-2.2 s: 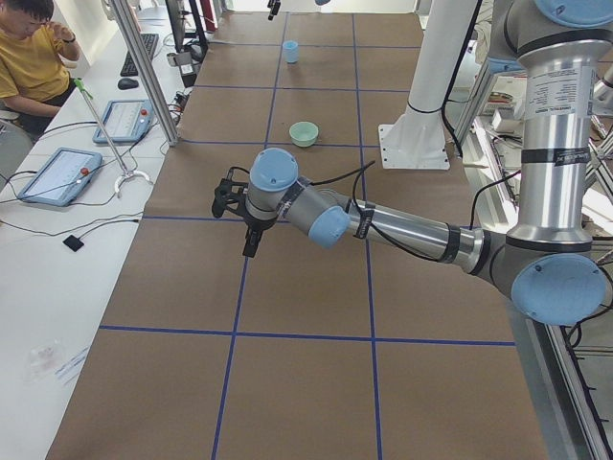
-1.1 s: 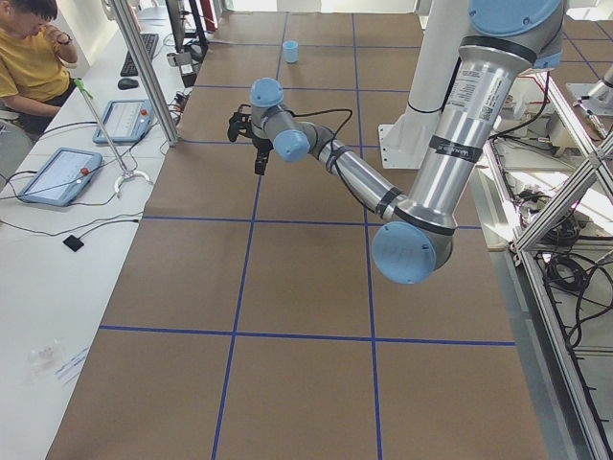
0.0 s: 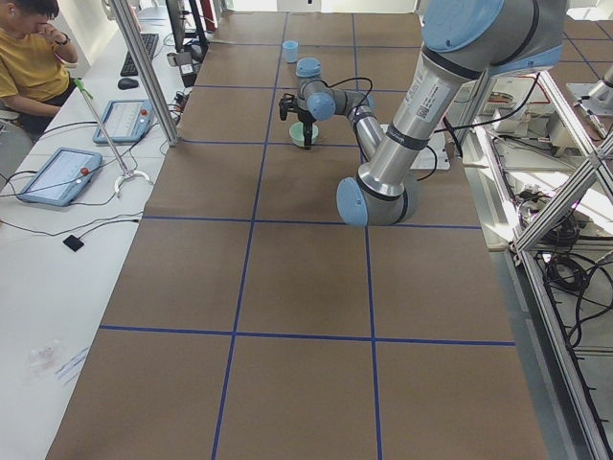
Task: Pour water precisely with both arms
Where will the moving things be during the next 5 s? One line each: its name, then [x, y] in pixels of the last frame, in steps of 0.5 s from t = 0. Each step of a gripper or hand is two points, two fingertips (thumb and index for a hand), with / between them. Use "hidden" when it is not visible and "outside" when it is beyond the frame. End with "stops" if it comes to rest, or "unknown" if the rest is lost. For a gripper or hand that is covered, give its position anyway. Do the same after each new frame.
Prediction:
pale green bowl: [304, 134] [304, 134] [303, 135] [303, 136] [302, 131] [301, 125] [298, 130] [292, 166] [285, 202] [284, 231] [280, 247]
person's hand: [44, 32]/[38, 27] [45, 31]/[40, 26] [46, 31]/[41, 26] [47, 31]/[41, 26] [47, 31]/[41, 26] [47, 31]/[41, 26] [48, 34]/[42, 31] [51, 47]/[45, 47] [53, 60]/[48, 64] [61, 68]/[62, 75] [69, 71]/[75, 79]
robot's left gripper: [307, 149]/[308, 133] [305, 148]/[304, 133] [304, 151]/[303, 138] [303, 149]/[303, 143] [304, 143]/[304, 143] [304, 137]/[304, 136] [297, 131]/[297, 131] [284, 160]/[284, 160] [274, 209]/[274, 209] [277, 246]/[278, 246] [281, 266]/[281, 265]

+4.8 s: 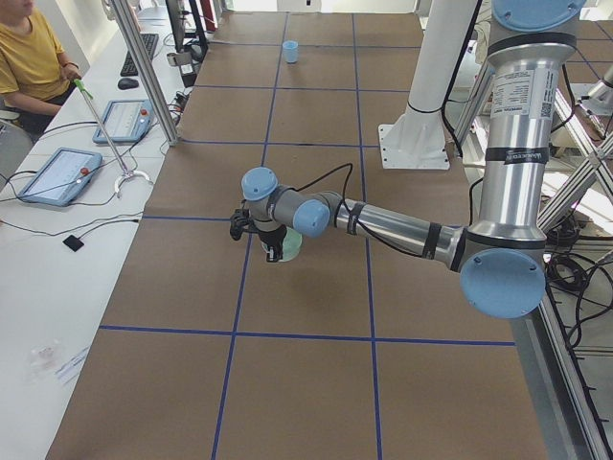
pale green bowl: [284, 244] [275, 250] [267, 253] [263, 254] [261, 254] [261, 254] hidden hidden hidden hidden [261, 254]
robot's left gripper: [280, 259]/[280, 258] [279, 266]/[279, 265] [263, 261]/[263, 261] [261, 256]/[261, 254] [263, 254]/[263, 248] [262, 251]/[262, 234] [244, 280]/[250, 252] [232, 326]/[244, 293] [241, 346]/[253, 310] [252, 355]/[262, 318] [266, 359]/[275, 322]

